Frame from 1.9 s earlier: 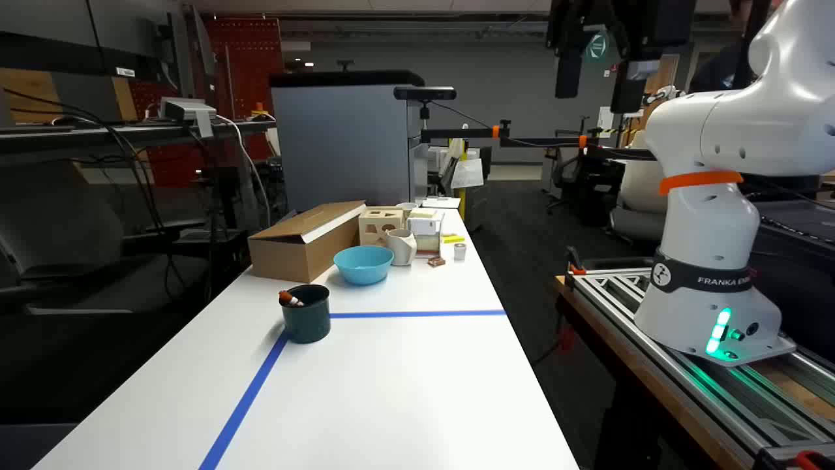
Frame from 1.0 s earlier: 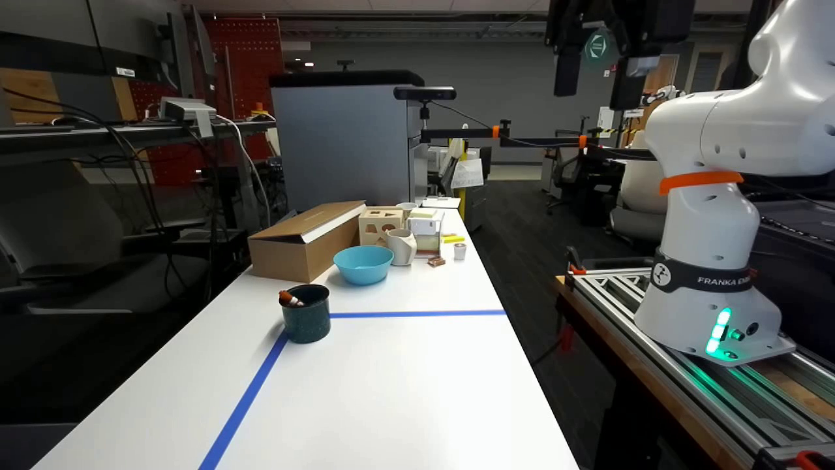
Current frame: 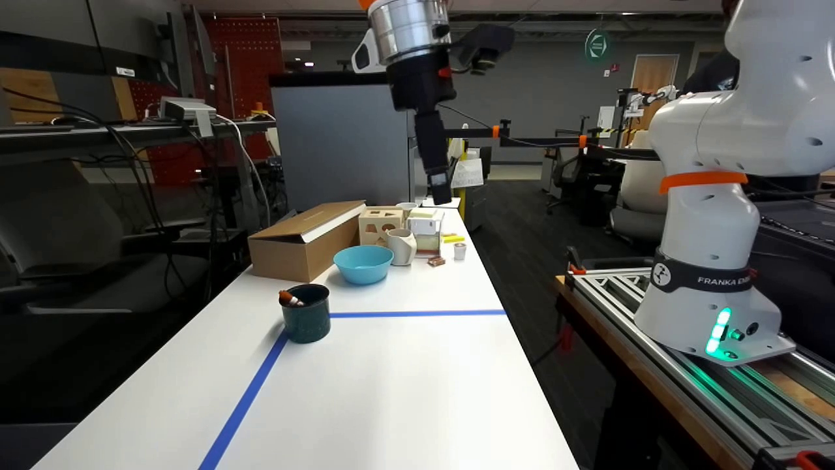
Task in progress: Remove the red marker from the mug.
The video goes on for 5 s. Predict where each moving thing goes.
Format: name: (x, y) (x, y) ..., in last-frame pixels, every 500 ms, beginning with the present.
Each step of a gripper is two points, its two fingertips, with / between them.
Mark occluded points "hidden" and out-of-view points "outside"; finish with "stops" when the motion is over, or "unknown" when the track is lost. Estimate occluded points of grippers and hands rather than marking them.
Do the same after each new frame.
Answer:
gripper: (440, 189)/(444, 203) (385, 200)/(379, 218) (348, 209)/(339, 231) (319, 222)/(305, 244) (301, 243)/(281, 263) (302, 247)/(280, 266) (307, 230)/(283, 249) (313, 234)/(289, 254) (316, 242)/(297, 263) (311, 255)/(295, 277) (303, 266)/(289, 287)

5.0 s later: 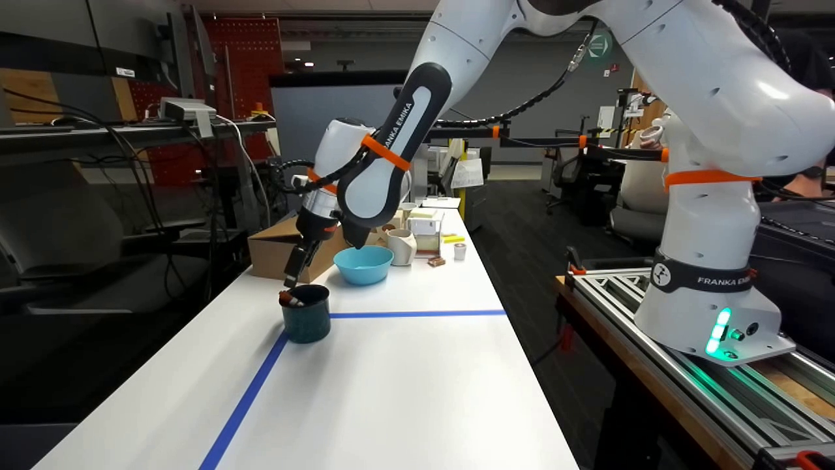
red marker: (301, 307) (301, 307) (301, 307) (301, 307) (301, 307) (301, 305) (294, 297) (283, 275) (276, 282) (288, 305) (311, 328)
gripper: (303, 266)/(289, 287) (305, 274)/(293, 295) (296, 286)/(290, 296) (292, 289)/(287, 299) (295, 295)/(290, 304) (296, 301)/(294, 306) (290, 296)/(288, 301) (276, 267)/(274, 272) (265, 267)/(263, 272) (285, 310)/(284, 317) (317, 332)/(317, 339)

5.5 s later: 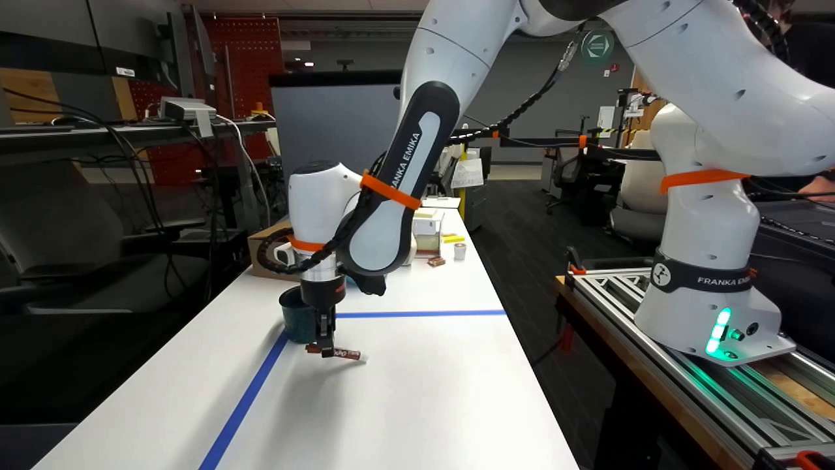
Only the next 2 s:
gripper: (328, 348)/(327, 355) (321, 337)/(320, 360) (300, 296)/(298, 328) (326, 251)/(318, 283) (335, 249)/(325, 280)

